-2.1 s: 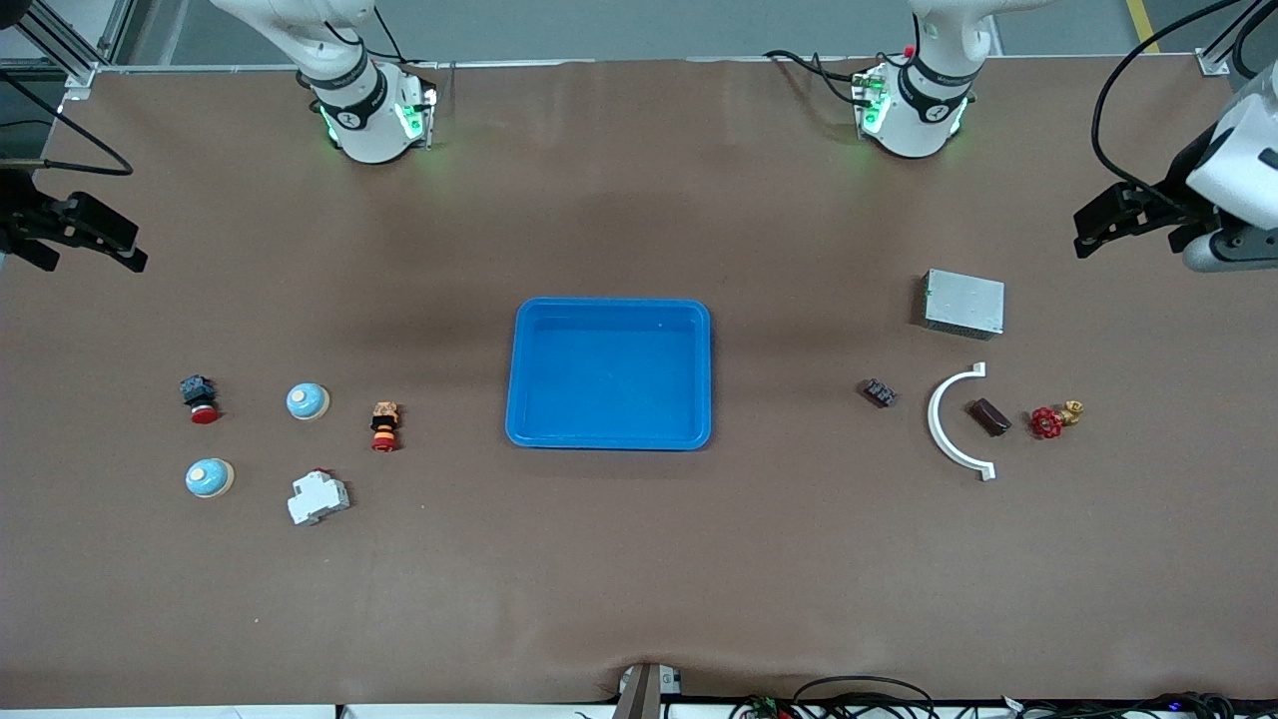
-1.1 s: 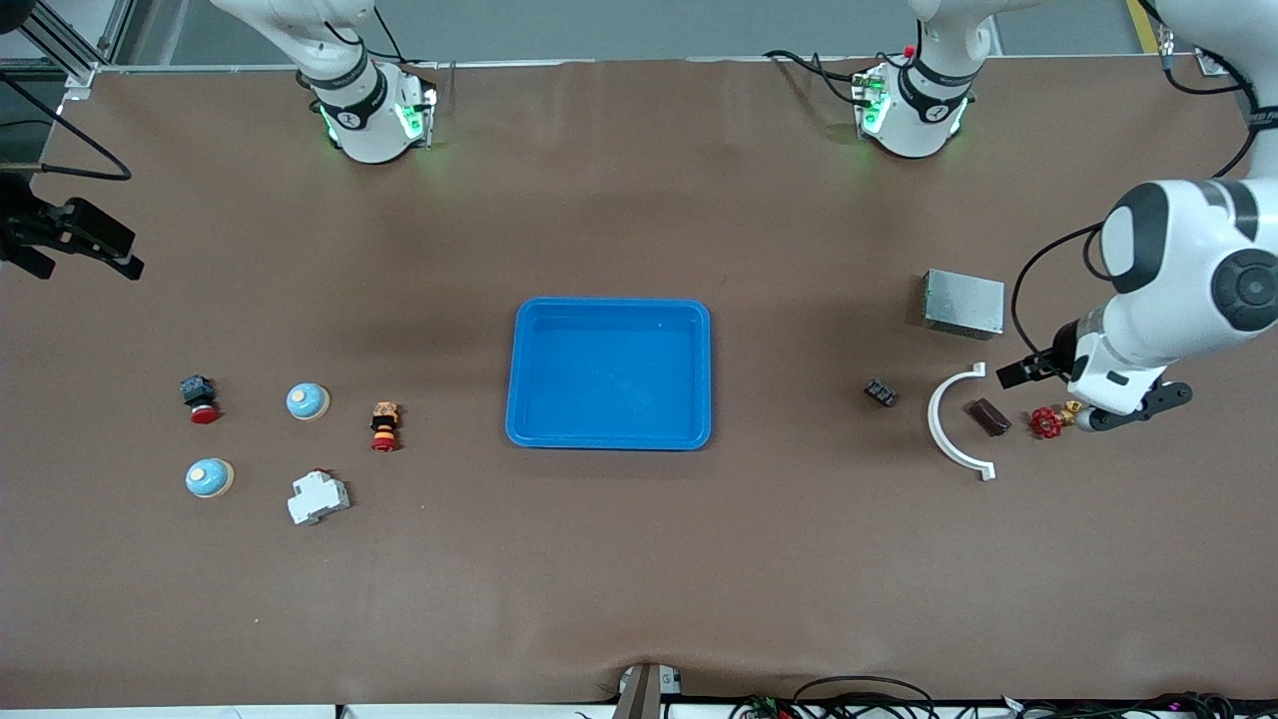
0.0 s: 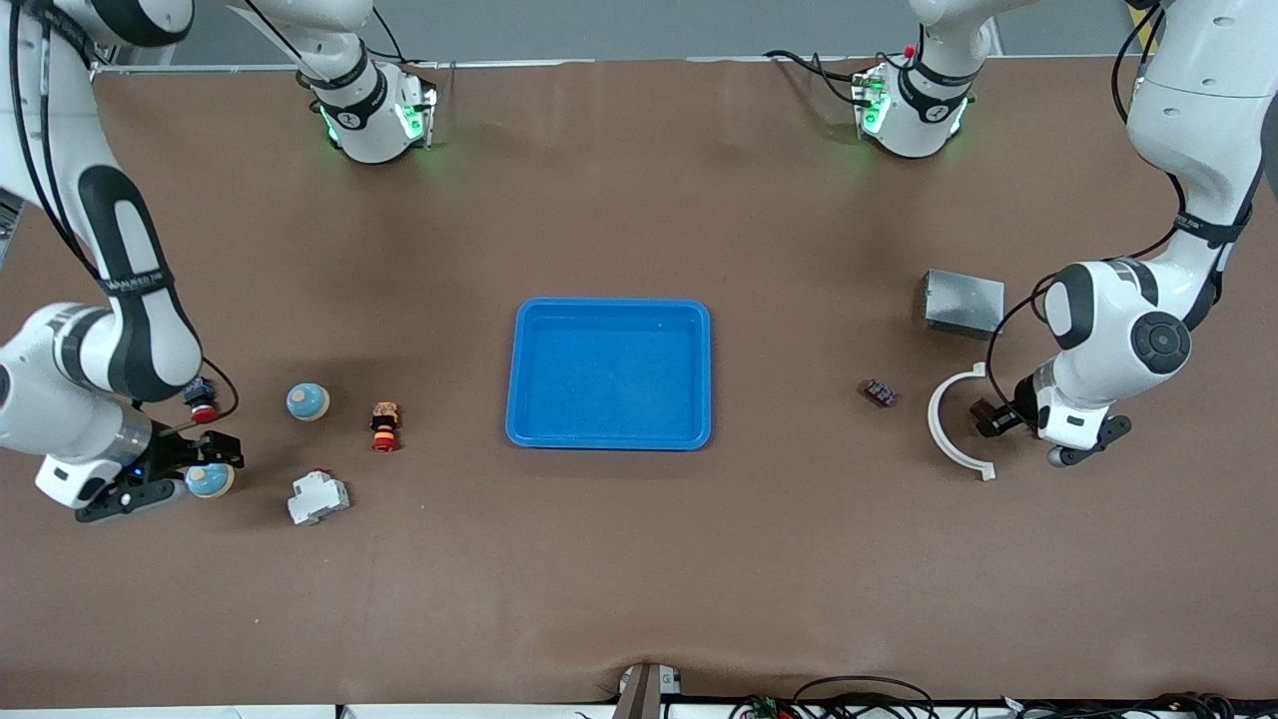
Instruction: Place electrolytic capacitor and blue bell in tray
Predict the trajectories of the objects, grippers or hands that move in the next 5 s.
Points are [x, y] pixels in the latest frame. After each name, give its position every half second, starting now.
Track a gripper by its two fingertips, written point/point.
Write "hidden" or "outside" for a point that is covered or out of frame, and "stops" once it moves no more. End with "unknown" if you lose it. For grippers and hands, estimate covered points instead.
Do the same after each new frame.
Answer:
blue bell: [208, 477] [208, 477] [208, 477] [208, 477] [200, 475] [206, 441] [341, 379] [463, 346] [495, 346] [526, 347] [555, 347]
dark brown electrolytic capacitor: [988, 415] [990, 413] [927, 401] [753, 387] [659, 369] hidden [663, 340] stops
robot's left gripper: [983, 432]/[1009, 416] [998, 434]/[1012, 427] [922, 417]/[935, 407] [755, 400]/[766, 387] [664, 374]/[675, 361] [659, 352]/[671, 340] [698, 393]/[730, 353] [836, 416]/[873, 373] [887, 418]/[924, 380] [880, 415]/[915, 379] [871, 407]/[888, 386]
robot's right gripper: [182, 479]/[238, 462] [168, 498]/[223, 474] [177, 490]/[229, 468] [182, 490]/[230, 470] [182, 484]/[218, 469] [191, 440]/[235, 435] [323, 375]/[366, 385] [447, 333]/[487, 348] [518, 323]/[552, 339] [525, 324]/[558, 339] [539, 341]/[570, 355]

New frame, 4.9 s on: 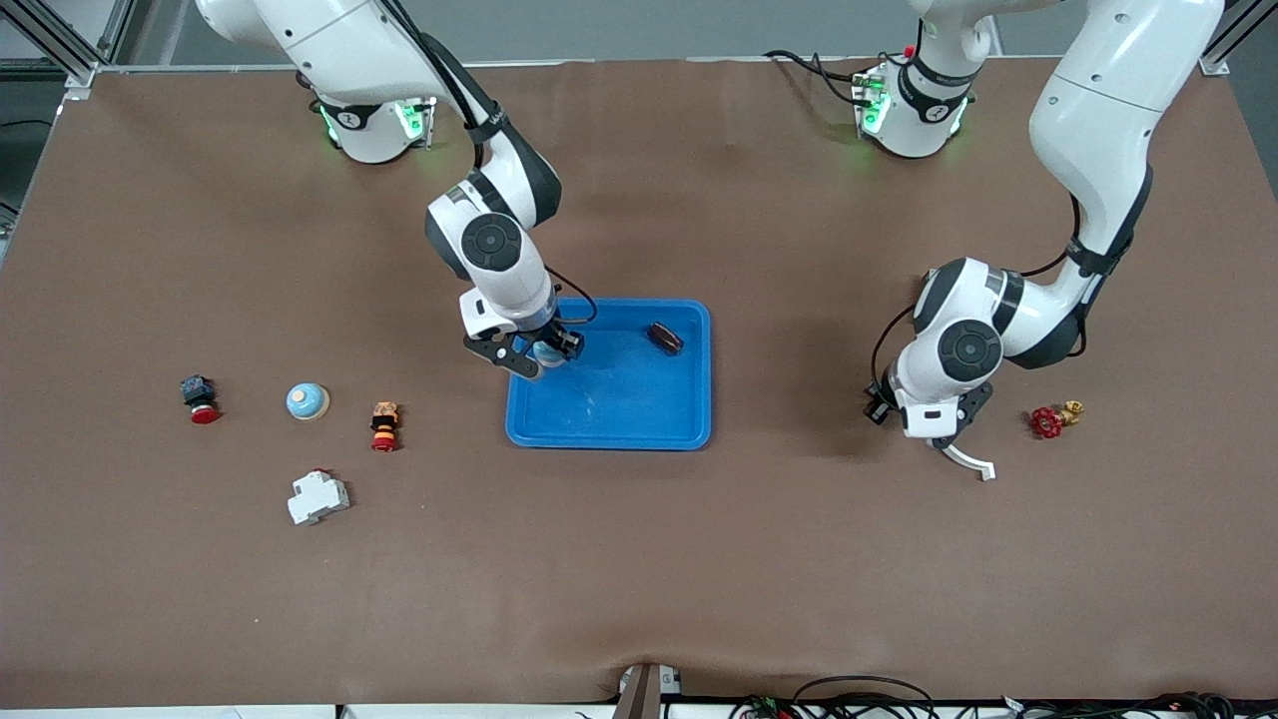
black electrolytic capacitor: [879, 401] [857, 404] [775, 393] [683, 393] hidden hidden hidden [675, 387] stops
robot's left gripper: [873, 409]/[894, 383] [860, 410]/[872, 396] [766, 399]/[777, 383] [676, 404]/[686, 388] [661, 399]/[671, 384] [660, 425]/[686, 390] [731, 433]/[777, 394] [837, 412]/[899, 380] [928, 367]/[1004, 343] [1029, 297]/[1118, 286] [1064, 244]/[1153, 242]
robot's right gripper: [537, 339]/[568, 354] [551, 339]/[581, 354] [555, 340]/[585, 355] [548, 339]/[591, 362] [508, 351]/[558, 373] [326, 378]/[388, 384] [245, 405]/[304, 403] [270, 402]/[322, 399] [272, 403]/[322, 401] [279, 403]/[328, 401] [286, 405]/[332, 402]

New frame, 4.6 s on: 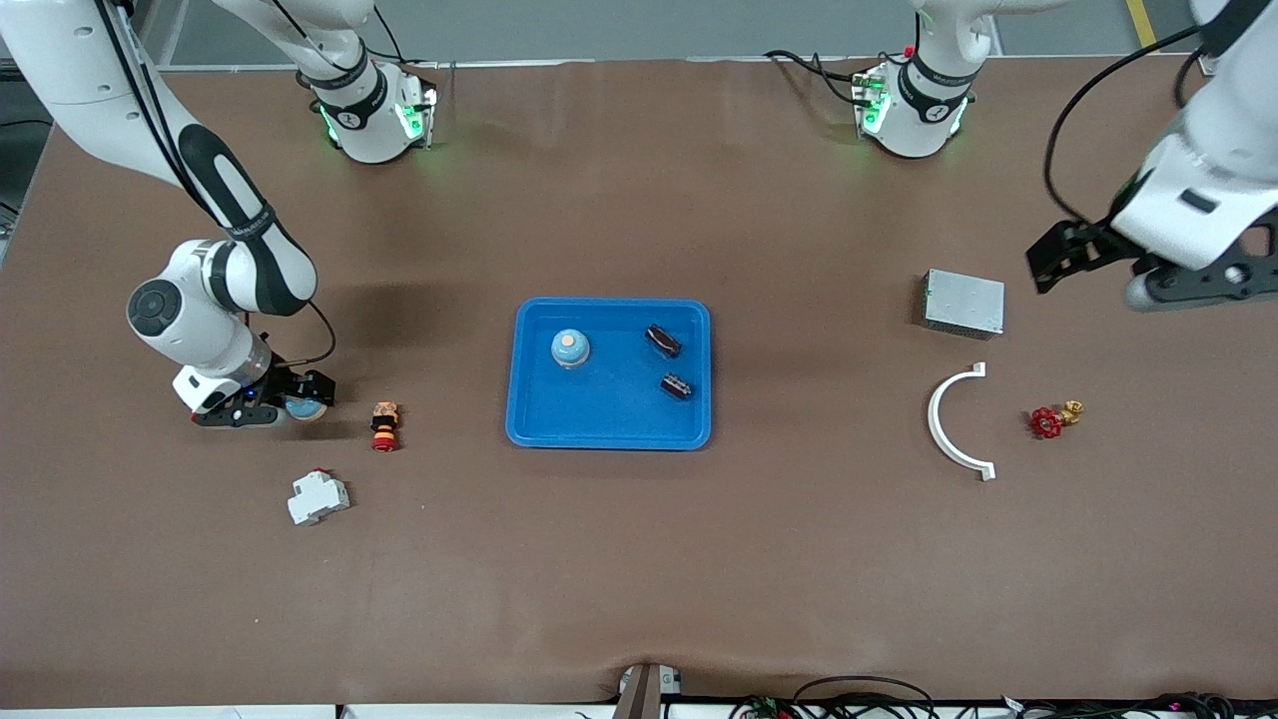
blue bell: [306, 401] [306, 401] [335, 397] [421, 377] [501, 370] [537, 385] [560, 394] stops
robot's left gripper: [1043, 285]/[1133, 276] [1063, 241]/[1152, 239] [1066, 227]/[1155, 225] [1063, 203]/[1155, 202] [1005, 180]/[1097, 187] [998, 178]/[1090, 185] [977, 167]/[1068, 175] [986, 148]/[1078, 156] [995, 154]/[1088, 159] [981, 204]/[1069, 210] [1005, 219]/[1092, 221]
robot's right gripper: [280, 403]/[328, 401] [288, 405]/[330, 403] [309, 403]/[343, 403] [416, 371]/[453, 380] [505, 358]/[538, 373] [537, 376]/[568, 393] [547, 381]/[577, 398] [551, 388]/[581, 405] [547, 390]/[586, 411] [541, 390]/[585, 415] [514, 380]/[566, 403]

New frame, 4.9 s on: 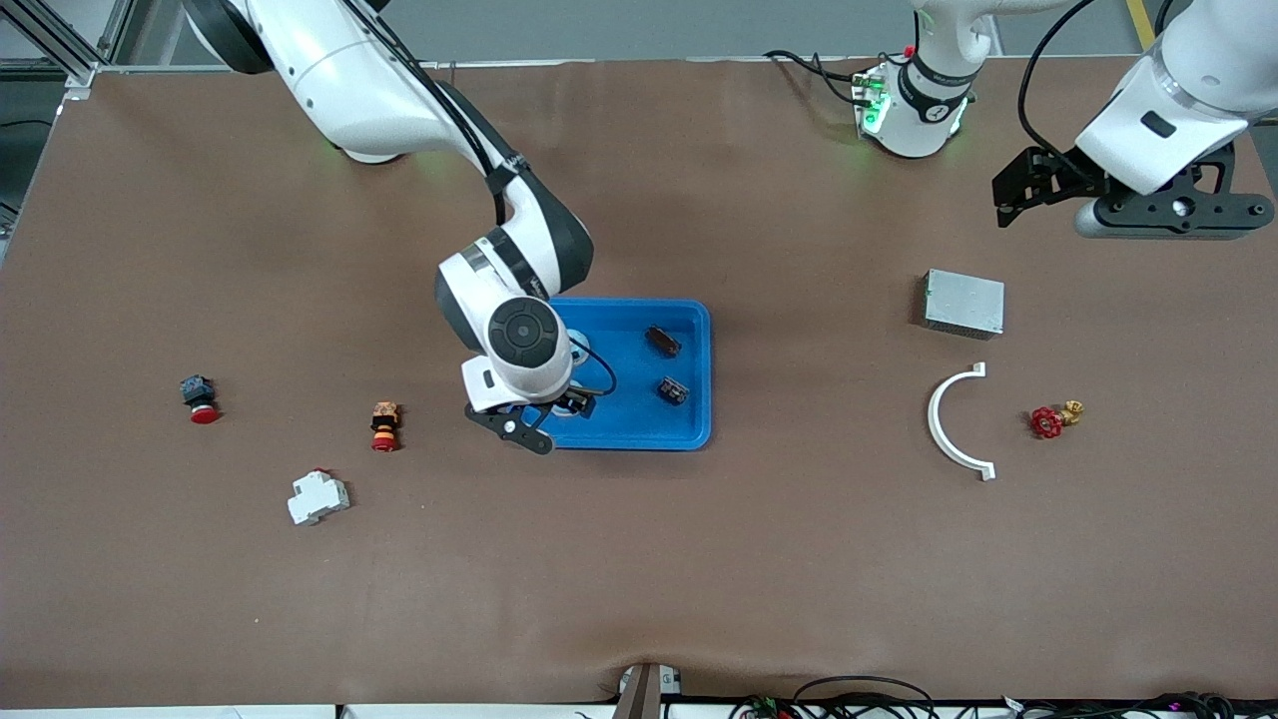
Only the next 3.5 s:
robot's left gripper: [1002, 220]/[1089, 223] [1005, 216]/[1093, 218] [1008, 214]/[1098, 217] [1008, 218]/[1097, 221] [1039, 239]/[1127, 237] [1069, 258]/[1156, 255] [1076, 200]/[1166, 199] [1092, 184]/[1184, 183]
robot's right gripper: [523, 380]/[574, 406] [391, 388]/[455, 398] [177, 389]/[249, 392] [121, 334]/[197, 340] [102, 306]/[177, 313] [69, 286]/[144, 296] stops

